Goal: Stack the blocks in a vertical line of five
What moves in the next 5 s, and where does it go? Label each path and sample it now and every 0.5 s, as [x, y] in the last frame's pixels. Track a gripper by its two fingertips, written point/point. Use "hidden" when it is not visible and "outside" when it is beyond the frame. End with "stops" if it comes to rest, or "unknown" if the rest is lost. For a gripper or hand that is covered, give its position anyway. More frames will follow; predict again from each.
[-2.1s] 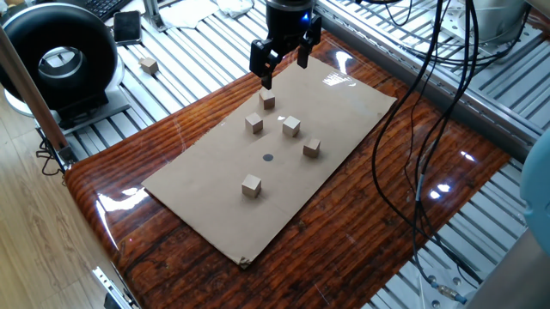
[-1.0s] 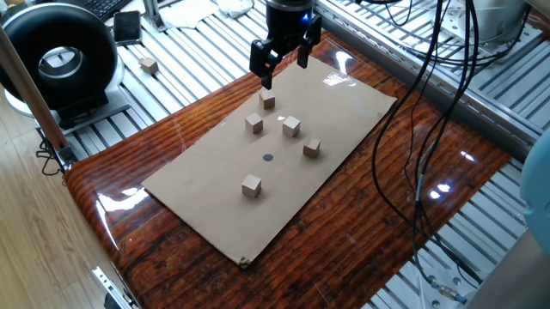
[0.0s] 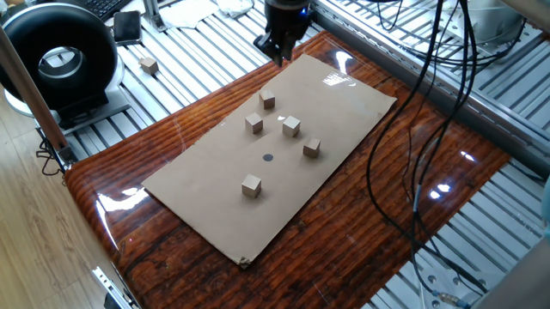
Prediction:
gripper: [281, 61]/[282, 61] [282, 64]/[283, 64] [308, 85]/[309, 84] [304, 83]/[305, 83] [304, 80]/[305, 80] [304, 104]/[313, 97] [298, 116]/[307, 106] [307, 130]/[315, 113] [306, 140]/[314, 124] [303, 144]/[312, 124] [305, 143]/[305, 143]

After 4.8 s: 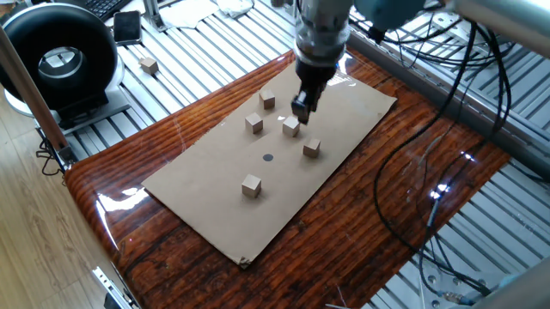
wooden cube: [311, 148] [308, 143] [285, 127] [273, 113] [264, 104] [262, 103] [260, 105] [252, 113] stops
gripper: [303, 125]/[312, 110] [308, 135]/[316, 118] [309, 140]/[317, 122] [302, 147]/[308, 133] [305, 144]/[305, 144] [280, 122]/[280, 122] [269, 110]/[269, 110] [261, 98]/[261, 98] [256, 102]/[256, 101] [252, 108]/[252, 107] [247, 108]/[247, 108]

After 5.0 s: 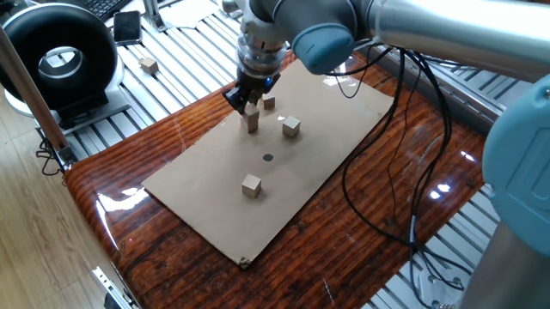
gripper: [243, 109]/[248, 107] [231, 112]/[251, 102] [232, 117]/[249, 109] [242, 118]/[256, 111] [247, 120]/[247, 119] [241, 125]/[241, 125] [240, 125]/[240, 125] [240, 124]/[240, 124] [239, 118]/[239, 117] [239, 110]/[239, 110] [241, 109]/[241, 109]

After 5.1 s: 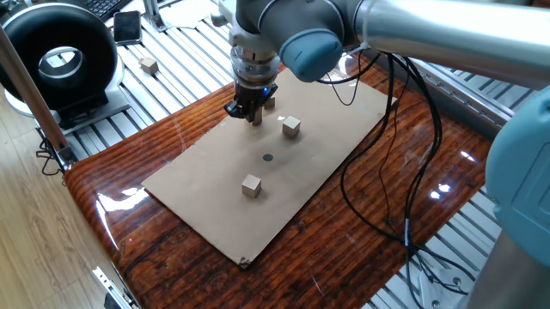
gripper: [248, 118]/[249, 118] [248, 111]/[248, 111] [241, 109]/[241, 109] [242, 89]/[242, 89] [240, 91]/[253, 82] [239, 99]/[257, 84] [237, 96]/[262, 74] [235, 95]/[262, 77] [239, 98]/[266, 82] [243, 104]/[267, 93] [252, 105]/[257, 103]

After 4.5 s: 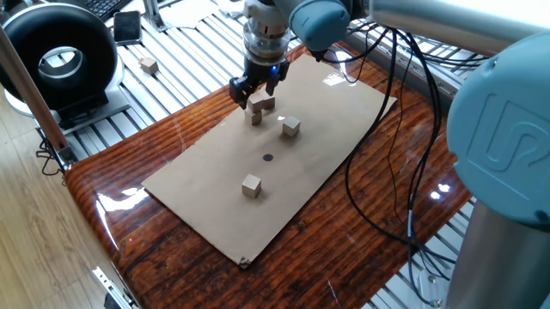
gripper: [243, 105]/[266, 93] [253, 105]/[256, 104] [254, 105]/[254, 105] [253, 105]/[253, 105] [252, 106]/[252, 106] [249, 108]/[254, 106] [240, 111]/[258, 102] stops

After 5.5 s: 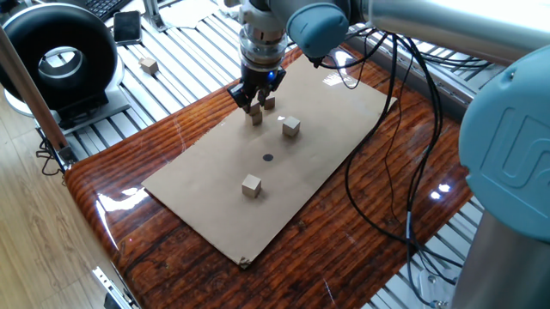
gripper: [246, 110]/[262, 102] [244, 110]/[261, 101] [258, 117]/[271, 109] [275, 120]/[286, 107] [282, 123]/[290, 109] [285, 124]/[292, 112] [287, 126]/[295, 113] [289, 125]/[297, 113] [290, 128]/[298, 115] [290, 132]/[297, 121] [293, 128]/[295, 125]

